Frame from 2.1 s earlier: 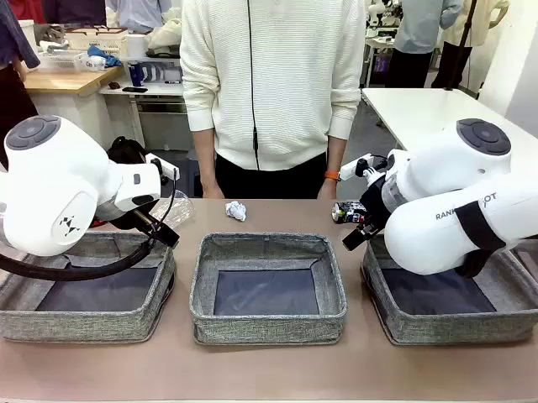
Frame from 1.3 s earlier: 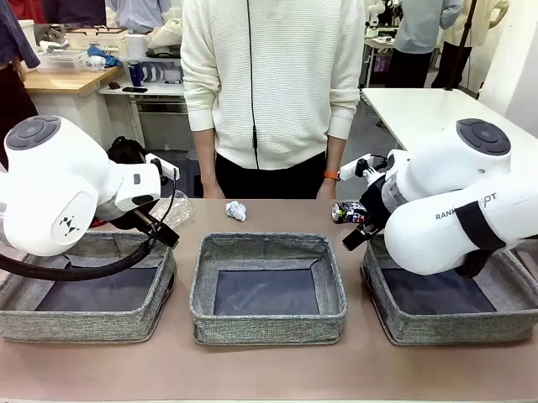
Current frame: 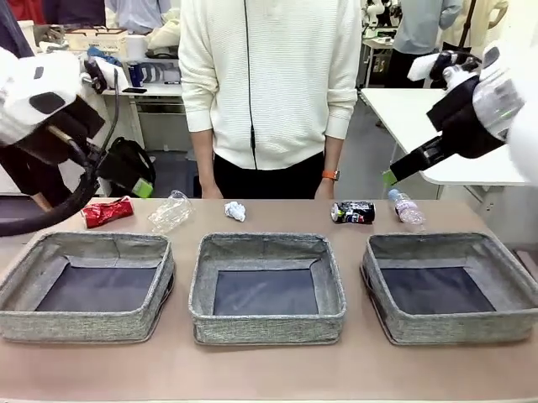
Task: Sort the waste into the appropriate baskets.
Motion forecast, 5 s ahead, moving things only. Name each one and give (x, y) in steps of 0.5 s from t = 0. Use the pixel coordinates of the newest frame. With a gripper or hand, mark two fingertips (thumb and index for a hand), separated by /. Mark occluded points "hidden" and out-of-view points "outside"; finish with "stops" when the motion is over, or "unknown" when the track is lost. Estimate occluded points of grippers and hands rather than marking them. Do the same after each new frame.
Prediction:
hand on the left: (222, 207)/(215, 217) (222, 206)/(215, 217) (224, 200)/(219, 211) (240, 174)/(238, 186) (249, 160)/(238, 184) stops
robot's left gripper: (148, 192)/(119, 175) (79, 139)/(95, 160) (0, 109)/(34, 157) outside/(5, 174) outside/(11, 171) outside/(10, 171) (92, 149)/(85, 179) (229, 190)/(197, 192) (230, 190)/(198, 193) (227, 198)/(192, 198) (252, 199)/(220, 199)
robot's right gripper: (421, 163)/(388, 177) (440, 180)/(429, 151) (504, 182)/(503, 136) (531, 190)/(529, 143) (527, 190)/(524, 143) stops

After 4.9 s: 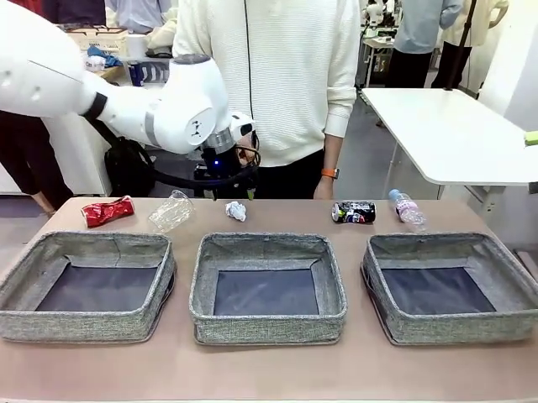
crumpled white paper: (236, 211) (236, 211) (236, 211) (237, 211) (238, 211) (237, 211) (225, 185) (234, 163) (249, 143) (269, 109) (288, 76)
hand on the left: (249, 161)/(235, 186) (250, 162)/(236, 187) (249, 162)/(235, 187) (250, 162)/(236, 187) (250, 162)/(236, 187) (249, 162)/(235, 187) (228, 192)/(219, 205) (216, 199)/(209, 211) (206, 201)/(200, 213) (204, 201)/(198, 213) (209, 202)/(202, 214)
hand on the right: (314, 203)/(319, 215) (314, 203)/(319, 215) (314, 203)/(319, 215) (314, 203)/(319, 215) (314, 204)/(319, 216) (313, 204)/(318, 216) (307, 204)/(312, 216) (303, 204)/(308, 216) (300, 204)/(305, 216) (300, 205)/(305, 216) (305, 206)/(310, 218)
robot's left gripper: (250, 199)/(217, 198) (250, 198)/(219, 199) (251, 206)/(221, 207) (248, 208)/(227, 209) (242, 209)/(236, 209) (239, 209)/(236, 209) (236, 182)/(232, 182) (227, 183)/(223, 183) (241, 173)/(237, 172) (288, 88)/(283, 87) (292, 81)/(287, 81)

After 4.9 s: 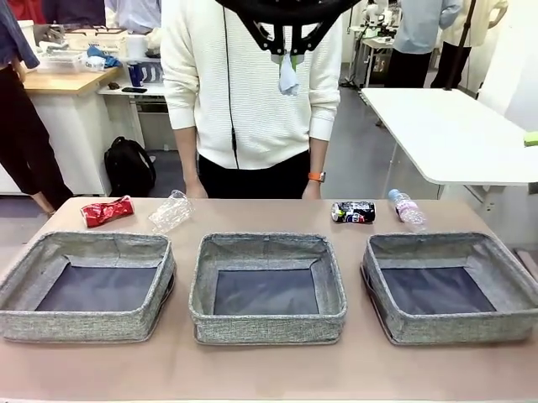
crumpled white paper: (288, 76) (289, 76) (289, 76) (289, 76) (289, 76) (288, 114) (266, 194) (250, 234) (255, 287) stops
hand on the left: (207, 201)/(200, 213) (219, 203)/(212, 215) (233, 201)/(224, 214) (253, 189)/(238, 208) (264, 181)/(246, 204) (261, 181)/(244, 203) (261, 181)/(243, 203) (261, 181)/(243, 203) (260, 181)/(243, 203) (256, 180)/(245, 200) (221, 199)/(213, 212)
hand on the right: (303, 206)/(308, 217) (314, 207)/(319, 218) (322, 207)/(327, 219) (321, 207)/(326, 219) (319, 207)/(324, 219) (318, 207)/(323, 219) (318, 207)/(323, 219) (318, 207)/(323, 219) (317, 207)/(322, 219) (315, 207)/(320, 218) (303, 206)/(308, 218)
robot's left gripper: (294, 81)/(289, 81) (294, 83)/(289, 83) (294, 83)/(290, 83) (294, 83)/(290, 83) (294, 83)/(290, 83) (299, 115)/(295, 115) (258, 219)/(254, 218) (267, 231)/(240, 227) (273, 226)/(238, 221) (281, 207)/(234, 204) (153, 90)/(120, 126)

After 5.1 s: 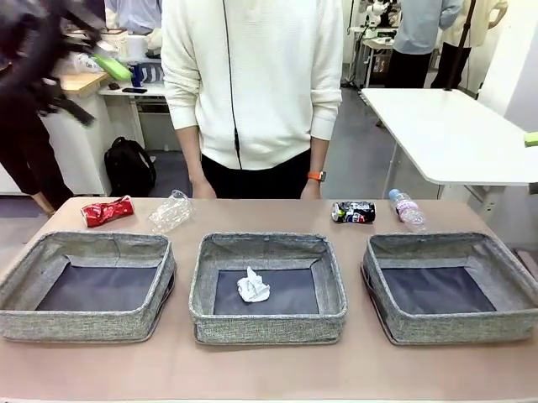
hand on the right: (301, 206)/(306, 217) (295, 204)/(300, 215) (301, 201)/(306, 210) (308, 198)/(315, 204) (330, 166)/(345, 189) stops
robot's left gripper: (117, 74)/(91, 120) (35, 106)/(31, 166) (32, 100)/(27, 160) stops
robot's right gripper: (528, 189)/(525, 142) (528, 189)/(525, 142) (528, 189)/(525, 142) (528, 189)/(525, 142) (528, 189)/(525, 142) (528, 189)/(525, 142) (464, 173)/(441, 161) (405, 157)/(382, 172) (399, 167)/(378, 182) (382, 179)/(374, 199) (376, 192)/(374, 211)

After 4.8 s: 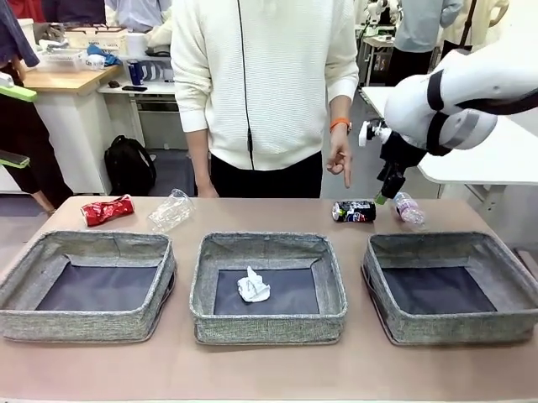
black drink can: (354, 212) (354, 212) (354, 212) (354, 212) (354, 213) (356, 213) (357, 214) (364, 199) (370, 180) (377, 161) (373, 154)
hand on the left: (218, 201)/(211, 213) (218, 202)/(211, 214) (218, 202)/(211, 214) (217, 202)/(211, 214) (217, 202)/(210, 214) (215, 203)/(208, 215) (214, 204)/(207, 215) (209, 204)/(203, 216) (206, 203)/(199, 215) (202, 202)/(196, 214) (201, 202)/(195, 214)
hand on the right: (330, 165)/(348, 187) (329, 166)/(346, 189) (328, 167)/(345, 190) (327, 168)/(344, 190) (326, 169)/(342, 191) (323, 172)/(334, 191) (319, 175)/(327, 191) (316, 178)/(322, 193) (309, 189)/(315, 203) (303, 200)/(309, 212) (302, 204)/(308, 215)
robot's right gripper: (380, 183)/(376, 203) (366, 195)/(364, 214) (356, 203)/(355, 221) (355, 207)/(355, 221) (356, 214)/(356, 222) (356, 214)/(356, 222) (357, 218)/(358, 225) (367, 195)/(365, 202) (377, 169)/(371, 174) (377, 169)/(371, 174) (380, 163)/(372, 166)

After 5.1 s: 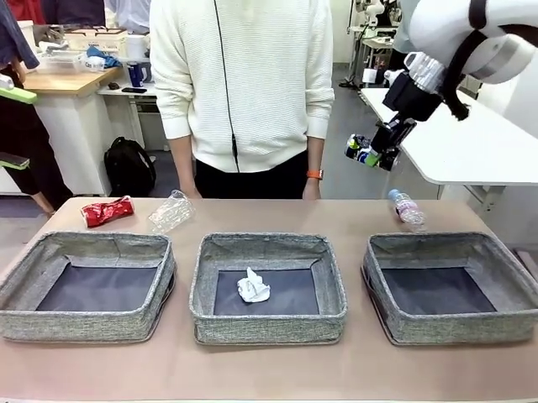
black drink can: (372, 153) (346, 96) (322, 59) (306, 33) (268, 54) (261, 59) stops
hand on the left: (201, 202)/(195, 214) (209, 204)/(203, 216) (225, 204)/(218, 216) (226, 204)/(218, 216) (225, 204)/(218, 216) (225, 204)/(218, 216) (224, 204)/(216, 216) (224, 204)/(216, 216) (231, 198)/(222, 211) (202, 180)/(175, 194) (180, 184)/(142, 198)
hand on the right: (303, 204)/(308, 216) (308, 205)/(314, 217) (319, 208)/(324, 220) stops
robot's right gripper: (374, 158)/(366, 161) (354, 105)/(338, 106) (341, 68)/(319, 67) (319, 49)/(294, 51) (281, 66)/(257, 69) (276, 72)/(251, 75) stops

